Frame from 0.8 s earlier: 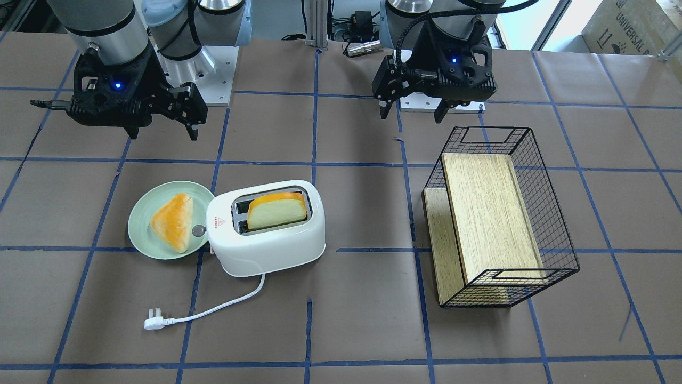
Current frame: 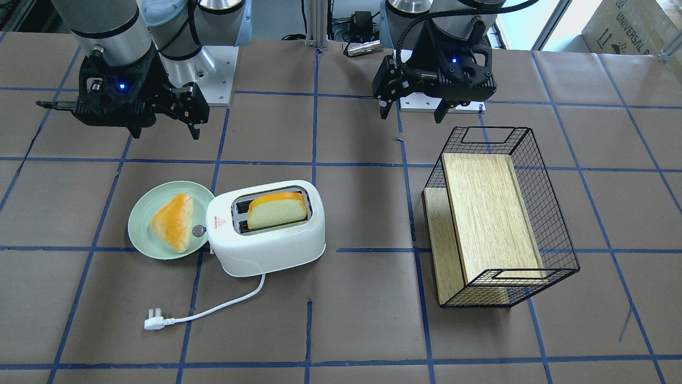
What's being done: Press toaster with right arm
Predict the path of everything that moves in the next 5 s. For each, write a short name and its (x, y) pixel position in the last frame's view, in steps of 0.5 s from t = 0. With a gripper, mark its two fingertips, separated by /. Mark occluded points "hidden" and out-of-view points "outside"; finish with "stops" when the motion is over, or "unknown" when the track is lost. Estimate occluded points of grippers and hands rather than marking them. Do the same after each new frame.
left gripper: (136, 138)/(196, 139) (149, 145)/(185, 146) (159, 158)/(177, 158) (163, 180)/(175, 179) (167, 201)/(172, 200) (179, 215)/(183, 214) (193, 226)/(197, 225) (195, 231)/(200, 230) (197, 235)/(201, 234) stops

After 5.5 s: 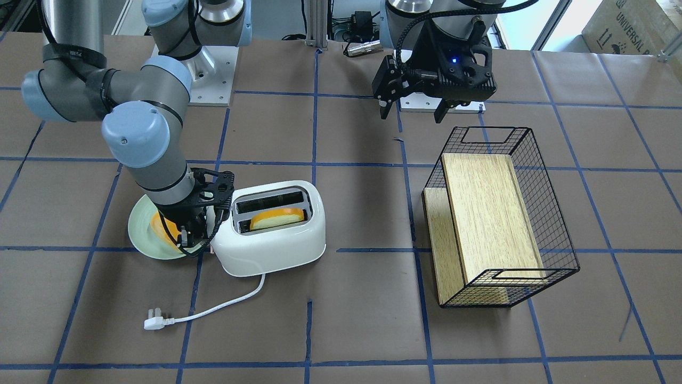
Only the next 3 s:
bread slice with orange crust: (278, 227) (278, 222) (277, 217) (277, 211) stops
grey toaster lever knob: (201, 244) (200, 239) (199, 234) stops
left gripper: (198, 242)/(202, 241) (190, 216)/(204, 210) (181, 190)/(206, 179) (173, 163)/(208, 149) (152, 159)/(207, 154) (142, 157)/(206, 156) (141, 157)/(205, 155)

